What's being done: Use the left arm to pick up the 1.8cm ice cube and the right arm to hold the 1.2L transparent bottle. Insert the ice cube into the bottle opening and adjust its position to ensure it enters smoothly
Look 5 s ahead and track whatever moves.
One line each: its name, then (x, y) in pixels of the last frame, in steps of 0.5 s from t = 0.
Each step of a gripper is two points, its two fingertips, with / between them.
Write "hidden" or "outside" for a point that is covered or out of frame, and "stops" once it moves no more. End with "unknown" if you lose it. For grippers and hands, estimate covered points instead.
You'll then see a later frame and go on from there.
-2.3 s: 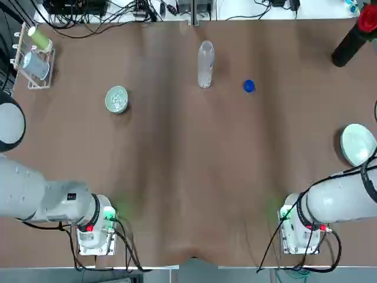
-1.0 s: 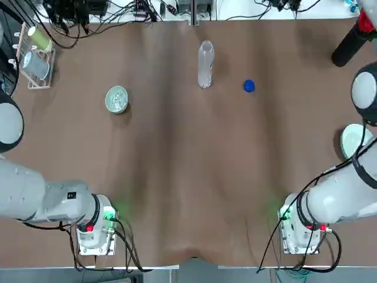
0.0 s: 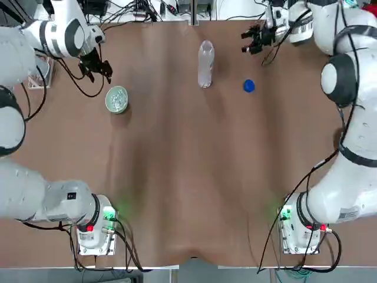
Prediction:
small clear ice cube: (120, 100) (120, 100) (120, 100) (120, 100) (120, 100) (120, 100) (120, 100) (121, 100) (121, 99) (118, 96) (116, 89)
left gripper: (93, 81)/(110, 83) (101, 89)/(117, 90) (107, 94)/(121, 94) (110, 96)/(124, 97) (112, 99)/(126, 99) (113, 101)/(126, 101) (115, 102)/(125, 102) (117, 102)/(124, 101) (117, 100)/(123, 99) (115, 97)/(120, 96) (112, 90)/(118, 89)
right gripper: (242, 36)/(242, 50) (227, 48)/(228, 63) (219, 55)/(220, 71) (213, 59)/(212, 76) (211, 62)/(209, 79) stops

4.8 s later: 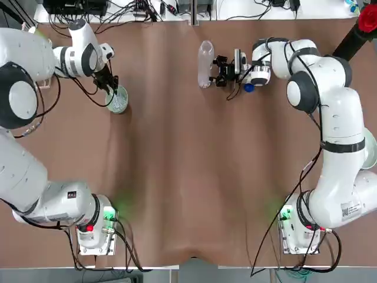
small clear ice cube: (115, 92) (116, 85) (129, 68) (152, 50) (180, 39) (195, 36) (205, 38) (208, 38) (207, 40) (206, 43) (205, 63)
left gripper: (111, 94)/(117, 93) (112, 85)/(118, 84) (125, 67)/(131, 66) (148, 50)/(154, 48) (176, 40)/(184, 36) (191, 38)/(199, 33) (202, 40)/(209, 35) (204, 40)/(211, 35) (203, 42)/(211, 37) (202, 44)/(210, 39) (200, 47)/(211, 39)

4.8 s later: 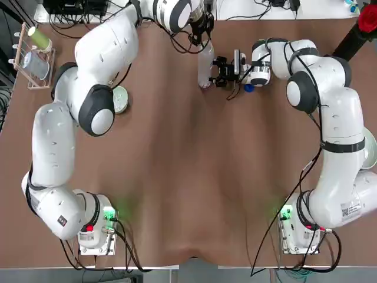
small clear ice cube: (206, 44) (204, 83) stops
left gripper: (201, 45)/(210, 40) (193, 48)/(208, 37) (165, 44)/(184, 36) (130, 36)/(150, 30) (101, 31)/(123, 28) (84, 30)/(106, 30) (79, 27)/(101, 29) outside outside outside outside
right gripper: (210, 62)/(209, 79) (211, 62)/(209, 79) (216, 58)/(216, 74) (232, 46)/(232, 60) (250, 36)/(252, 45) (274, 30)/(278, 29) (302, 16)/(315, 10) (319, 13)/(336, 11) (333, 10)/(352, 11) (332, 10)/(352, 11) (325, 9)/(347, 10)

